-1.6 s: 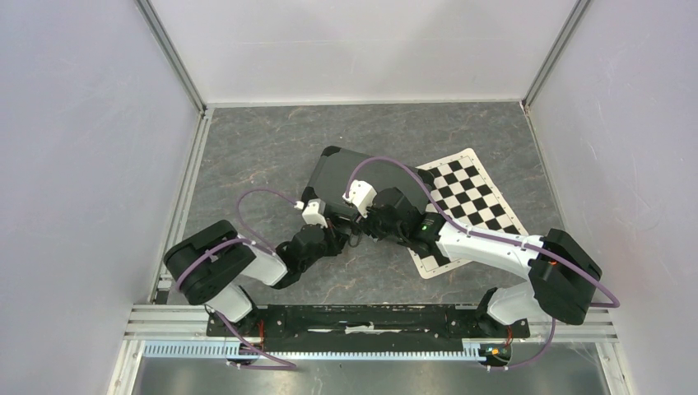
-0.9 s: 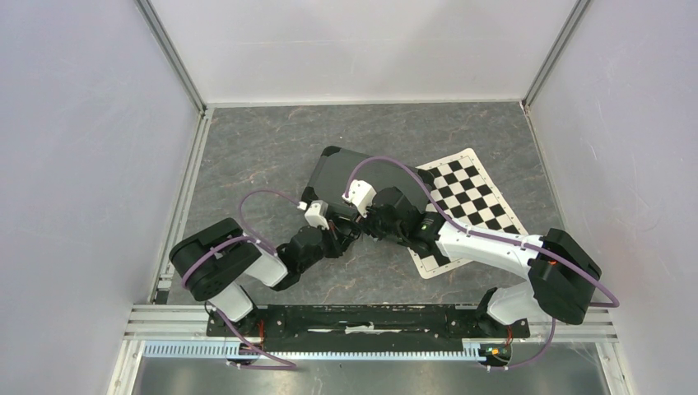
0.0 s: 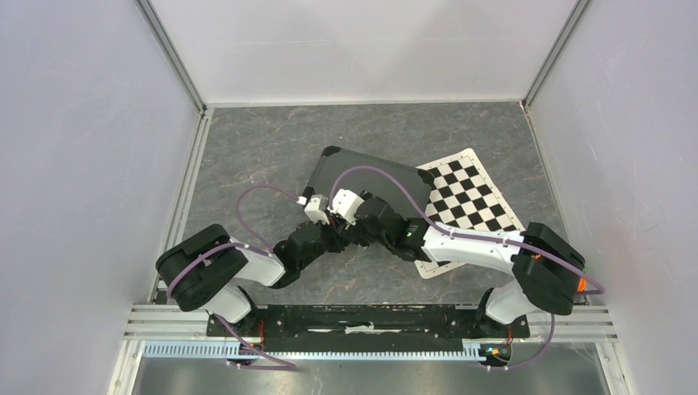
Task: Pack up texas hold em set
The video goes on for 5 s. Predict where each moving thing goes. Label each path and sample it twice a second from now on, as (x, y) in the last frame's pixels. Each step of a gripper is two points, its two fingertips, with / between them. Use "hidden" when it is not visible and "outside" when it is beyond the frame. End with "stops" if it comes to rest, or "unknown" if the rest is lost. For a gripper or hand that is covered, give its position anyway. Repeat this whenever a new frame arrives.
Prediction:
robot's left gripper: (356, 230)/(356, 230) (355, 228)/(355, 228) (355, 228)/(355, 228) (349, 234)/(349, 234) (347, 239)/(347, 239) (349, 238)/(349, 238) (345, 241)/(347, 240) (346, 240)/(351, 236) (343, 242)/(346, 238) (348, 238)/(353, 234) (351, 235)/(354, 233)

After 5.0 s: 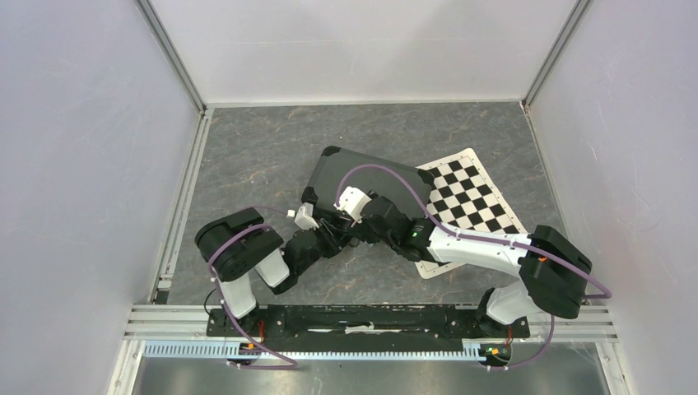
robot's left gripper: (351, 235)/(354, 233) (352, 234)/(352, 234) (347, 233)/(347, 233) (345, 234)/(345, 234) (341, 238)/(341, 238) (338, 242)/(338, 242) (339, 237)/(339, 237) (346, 231)/(346, 231) (351, 238)/(351, 238) (352, 240)/(352, 240) (354, 234)/(354, 234)

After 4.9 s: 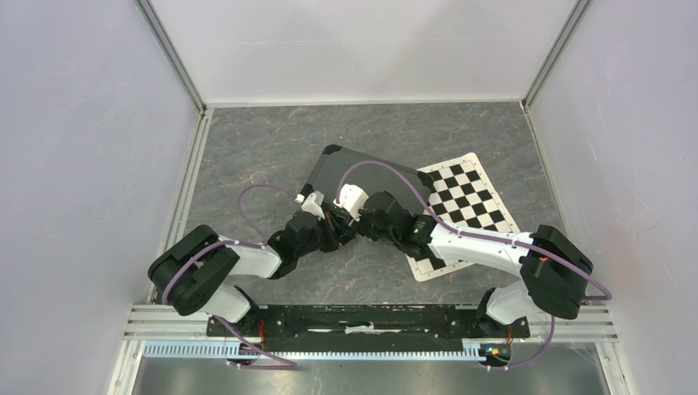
robot's left gripper: (354, 235)/(354, 235) (352, 232)/(352, 232) (352, 230)/(352, 230) (348, 230)/(348, 230) (343, 239)/(343, 239) (343, 237)/(346, 236) (332, 238)/(338, 237) (322, 238)/(333, 234) (327, 239)/(336, 236) (337, 237)/(346, 235) (341, 233)/(350, 232)
robot's right gripper: (358, 224)/(365, 213) (351, 229)/(363, 208) (353, 226)/(365, 207) (354, 225)/(365, 208) (354, 224)/(365, 208) (354, 225)/(364, 209) (354, 225)/(364, 209) (354, 225)/(364, 209) (367, 237)/(381, 220) (375, 255)/(390, 240) (357, 241)/(372, 222)

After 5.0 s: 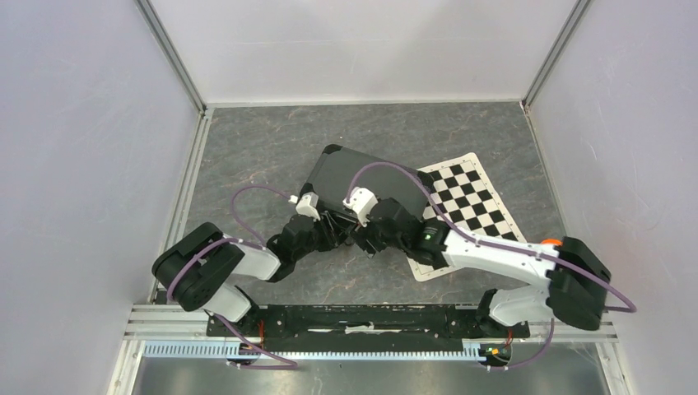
robot's left gripper: (342, 233)/(350, 231) (344, 234)/(351, 233) (346, 231)/(348, 231) (345, 230)/(347, 229) (342, 235)/(343, 235) (326, 247)/(326, 247) (316, 251)/(327, 249) (330, 231)/(338, 231) (336, 229)/(344, 229) (341, 224)/(349, 224) (344, 220)/(348, 220)
robot's right gripper: (358, 239)/(372, 221) (360, 224)/(370, 212) (360, 221)/(368, 210) (361, 217)/(369, 207) (361, 217)/(369, 208) (358, 215)/(367, 206) stops

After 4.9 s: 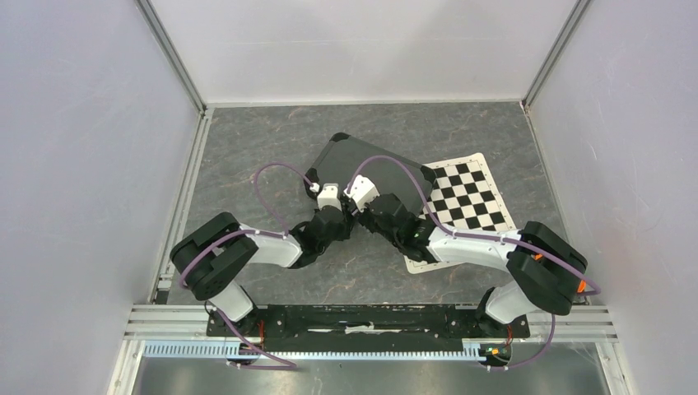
robot's left gripper: (343, 221)/(349, 221) (345, 222)/(345, 222) (344, 224)/(344, 224) (344, 225)/(344, 225) (340, 230)/(340, 230) (341, 228)/(341, 228) (336, 228)/(336, 228) (321, 238)/(327, 238) (311, 233)/(322, 229) (316, 229)/(325, 227) (322, 228)/(329, 227)
robot's right gripper: (360, 210)/(368, 202) (360, 209)/(368, 202) (372, 197)/(372, 197) (373, 201)/(376, 198) (376, 198)/(379, 196) (376, 196)/(380, 194) (375, 200)/(379, 197) (376, 208)/(388, 198) (367, 229)/(385, 208) (361, 228)/(379, 202) (367, 219)/(383, 199)

